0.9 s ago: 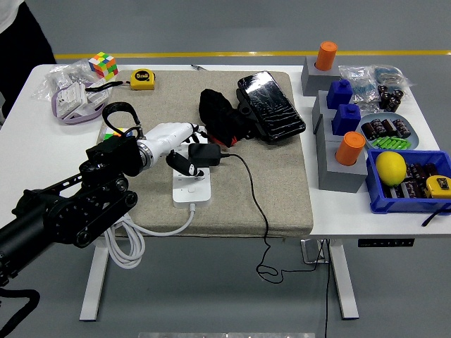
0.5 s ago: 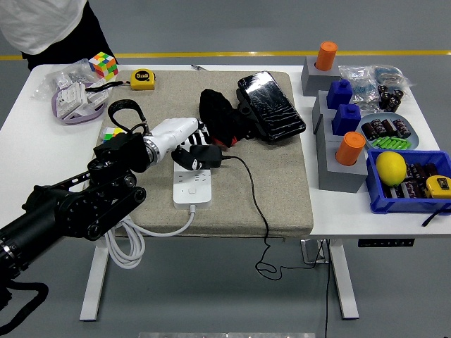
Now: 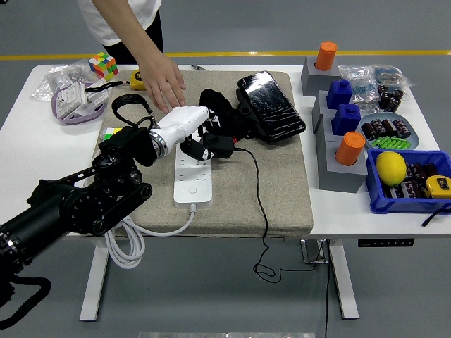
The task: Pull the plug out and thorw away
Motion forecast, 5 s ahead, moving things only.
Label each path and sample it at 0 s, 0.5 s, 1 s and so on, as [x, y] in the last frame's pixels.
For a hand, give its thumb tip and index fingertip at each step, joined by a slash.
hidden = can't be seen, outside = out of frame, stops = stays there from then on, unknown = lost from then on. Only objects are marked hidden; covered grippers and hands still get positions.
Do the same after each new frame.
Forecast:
black power adapter plug: [218, 146] [250, 160] [258, 185] [259, 198] stops
white and black robot hand: [212, 156]/[217, 127] [244, 170]/[250, 142] [247, 185]/[259, 146] [260, 172]/[249, 122] [210, 194]/[202, 156] [181, 202]/[189, 179] [177, 205]/[189, 188] [183, 209]/[195, 189] [184, 211]/[197, 191] [190, 173]/[202, 149] [185, 154]/[177, 115]
human hand: [185, 88]/[183, 105] [188, 118]/[189, 132] [188, 118]/[189, 132] [187, 118]/[189, 132] [187, 118]/[189, 132] [187, 118]/[189, 132] [187, 118]/[190, 132] [187, 118]/[189, 132] [187, 118]/[190, 132] [187, 118]/[190, 132] [108, 23]/[95, 34]

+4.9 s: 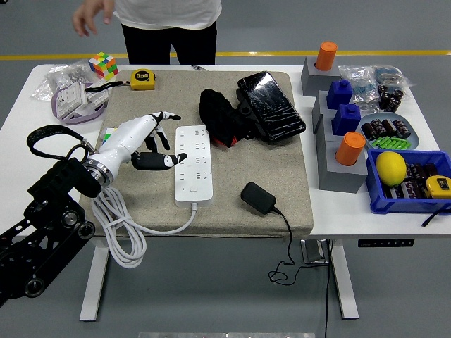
white and black robot hand: [186, 156]/[180, 118] [180, 145]/[166, 104] stops

